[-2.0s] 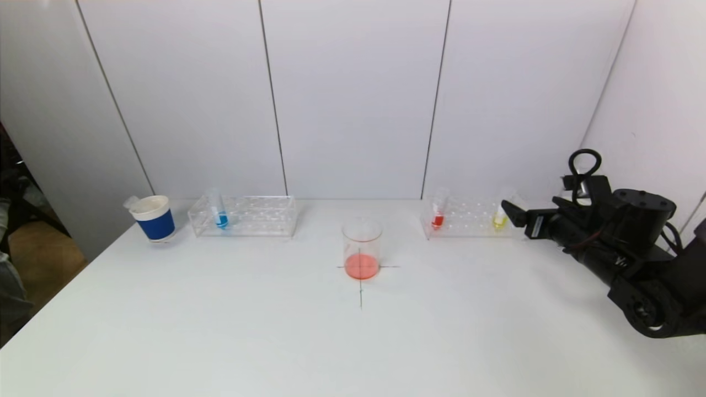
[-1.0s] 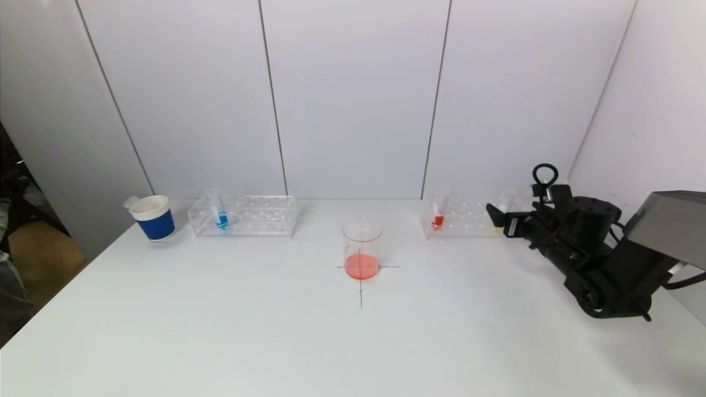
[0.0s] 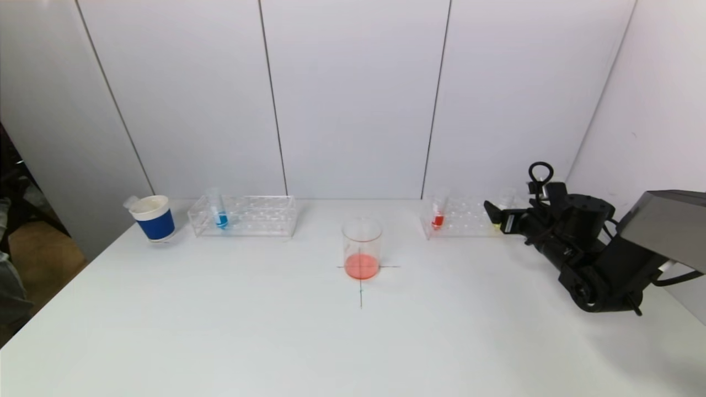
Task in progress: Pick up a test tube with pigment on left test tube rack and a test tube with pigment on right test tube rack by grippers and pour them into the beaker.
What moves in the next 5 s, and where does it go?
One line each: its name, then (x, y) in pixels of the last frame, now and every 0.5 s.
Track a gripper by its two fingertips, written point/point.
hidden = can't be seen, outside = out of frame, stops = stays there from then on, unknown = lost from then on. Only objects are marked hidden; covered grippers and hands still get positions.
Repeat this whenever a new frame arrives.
test tube with yellow pigment: (503, 208) (503, 208) (503, 208) (503, 208) (503, 208) (503, 208) (503, 208) (504, 208) (505, 206) (511, 194) (521, 172)
robot's right gripper: (492, 199)/(535, 199) (492, 195)/(534, 196) (489, 194)/(531, 195) (488, 194)/(530, 194) (490, 193)/(531, 194) (490, 193)/(531, 194) (503, 194)/(518, 194) (505, 194)/(515, 194) (507, 191)/(517, 192) (512, 180)/(523, 180) (521, 162)/(532, 162)

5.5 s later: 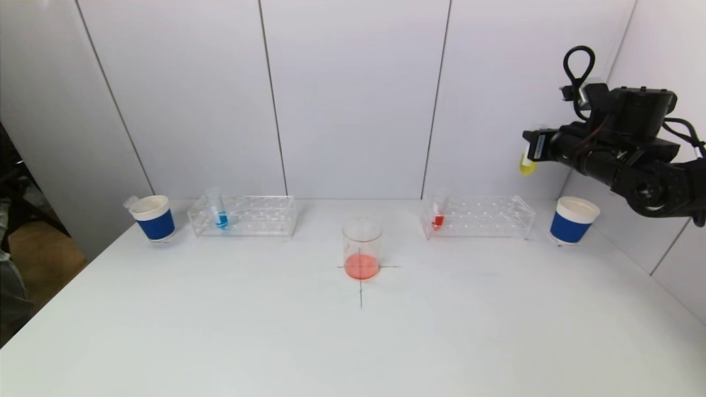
test tube with yellow pigment: (533, 149) (515, 116) (475, 104) (424, 113) (382, 131) (370, 157) (371, 179) (367, 187) (363, 195) stops
robot's right gripper: (532, 128)/(544, 128) (525, 92)/(537, 91) (479, 70)/(490, 69) (427, 89)/(436, 86) (372, 114)/(380, 108) (360, 145)/(366, 136) (364, 174)/(367, 163) (360, 187)/(363, 176) (357, 195)/(360, 184) (356, 194)/(358, 183) (359, 186)/(361, 175)

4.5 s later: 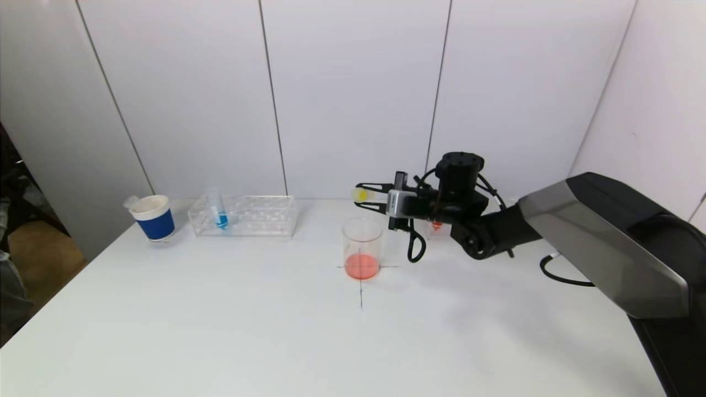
test tube with yellow pigment: (363, 195) (365, 193) (367, 190) (370, 187) stops
robot's right gripper: (356, 194)/(358, 183) (359, 186)/(361, 174) (361, 180)/(363, 169) (363, 187)/(365, 175) (365, 186)/(366, 175) (366, 181)/(367, 171) (365, 185)/(366, 174) stops

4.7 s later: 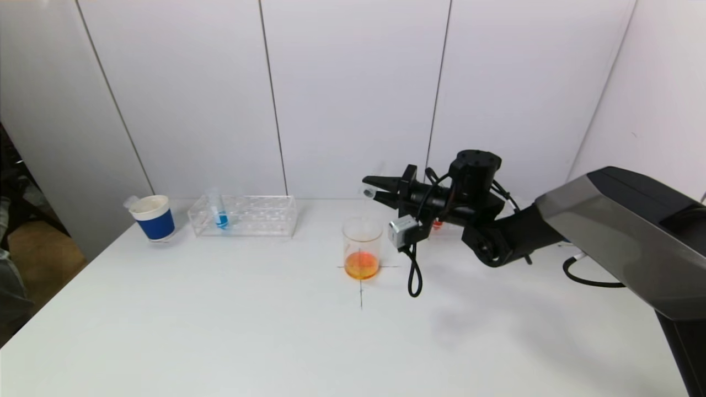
test tube with yellow pigment: (372, 183) (371, 183) (373, 180) (378, 170) (384, 161) (394, 154) (418, 148) (460, 147) (507, 149) (555, 151) (581, 159)
robot's right gripper: (367, 185)/(366, 175) (365, 185)/(365, 176) (366, 184)/(366, 175) (372, 166)/(375, 155) (380, 157)/(386, 147) (384, 147)/(393, 140) (412, 137)/(423, 133) (452, 130)/(464, 129) (514, 121)/(527, 121) (557, 133)/(571, 133) (588, 137)/(603, 138)

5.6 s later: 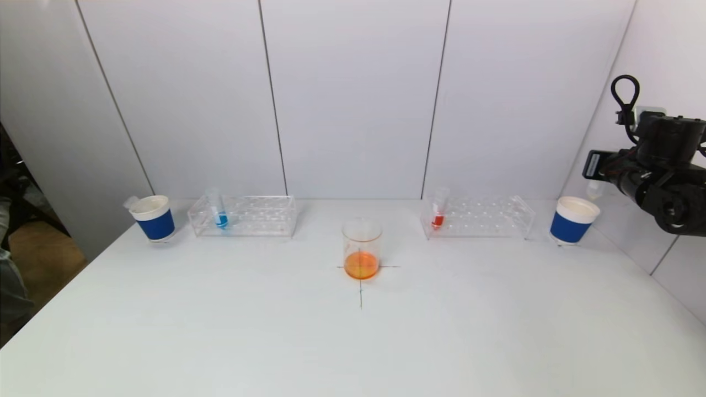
test tube with yellow pigment: (599, 172) (591, 178) (583, 183) (579, 193) (579, 203) (577, 206) (573, 209) (569, 212) stops
robot's right gripper: (603, 152)/(617, 154) (594, 155)/(607, 157) (584, 163)/(596, 165) (582, 175)/(594, 177) (587, 184)/(599, 186) (588, 185)/(601, 187) (587, 187)/(599, 189) (577, 184)/(610, 190) (568, 182)/(620, 191) (570, 177)/(623, 186) (576, 166)/(631, 176)

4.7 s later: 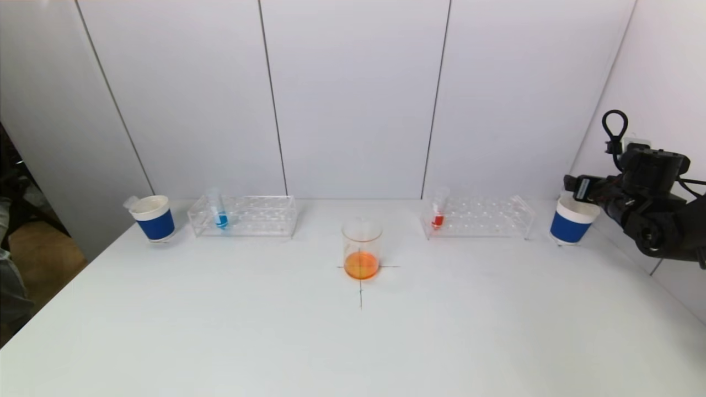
robot's right gripper: (572, 174)/(625, 183) (578, 163)/(632, 173) (581, 151)/(640, 160) (555, 148)/(620, 154) (600, 166)/(680, 173) (694, 202)/outside outside outside outside outside outside

